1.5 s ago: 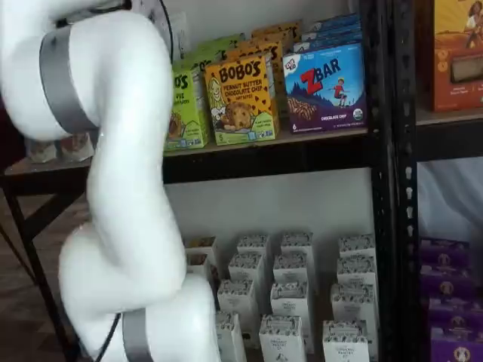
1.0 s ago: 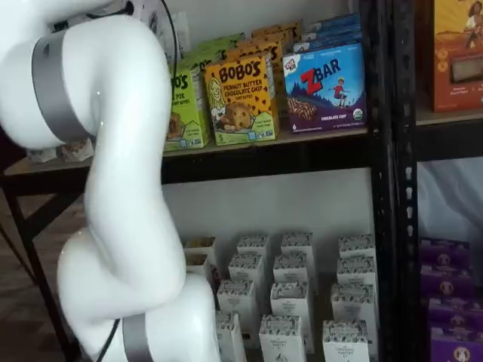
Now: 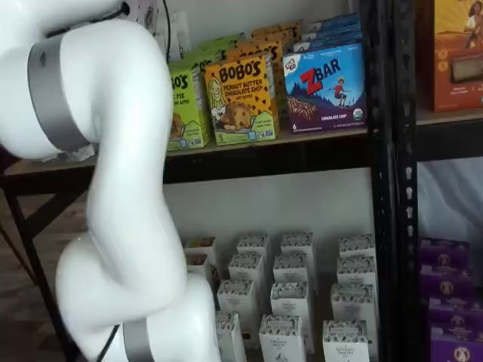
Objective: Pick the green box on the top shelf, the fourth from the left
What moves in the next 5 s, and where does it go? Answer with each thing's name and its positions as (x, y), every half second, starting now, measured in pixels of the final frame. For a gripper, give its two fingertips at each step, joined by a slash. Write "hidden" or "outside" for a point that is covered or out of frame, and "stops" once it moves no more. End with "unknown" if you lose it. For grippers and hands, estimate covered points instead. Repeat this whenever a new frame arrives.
robot gripper: (150, 65)/(155, 63) (152, 61)/(157, 59) (154, 57)/(159, 55) (156, 55)/(162, 53) (158, 55)/(166, 54) (159, 59)/(167, 58) (159, 66)/(168, 65) (160, 74)/(168, 72) (161, 80)/(169, 78) (162, 83)/(170, 82) (162, 84)/(169, 82)

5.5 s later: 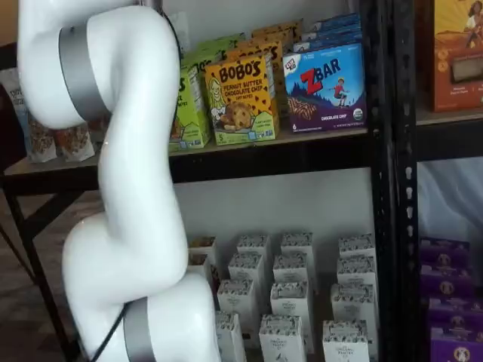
green Bobo's oat bites box: (176, 110) (175, 109) (175, 109) (175, 109) (175, 109) (174, 108) (171, 106) (169, 103) (168, 99) (168, 99) (170, 104)
robot gripper: (162, 84)/(168, 83) (163, 84)/(168, 83) (163, 84)/(168, 83) (163, 84)/(168, 83) (163, 84)/(168, 82) (162, 83)/(167, 81) (159, 81)/(164, 79) (157, 76)/(162, 75) (156, 72)/(160, 70) (155, 70)/(159, 69) (156, 74)/(160, 73)

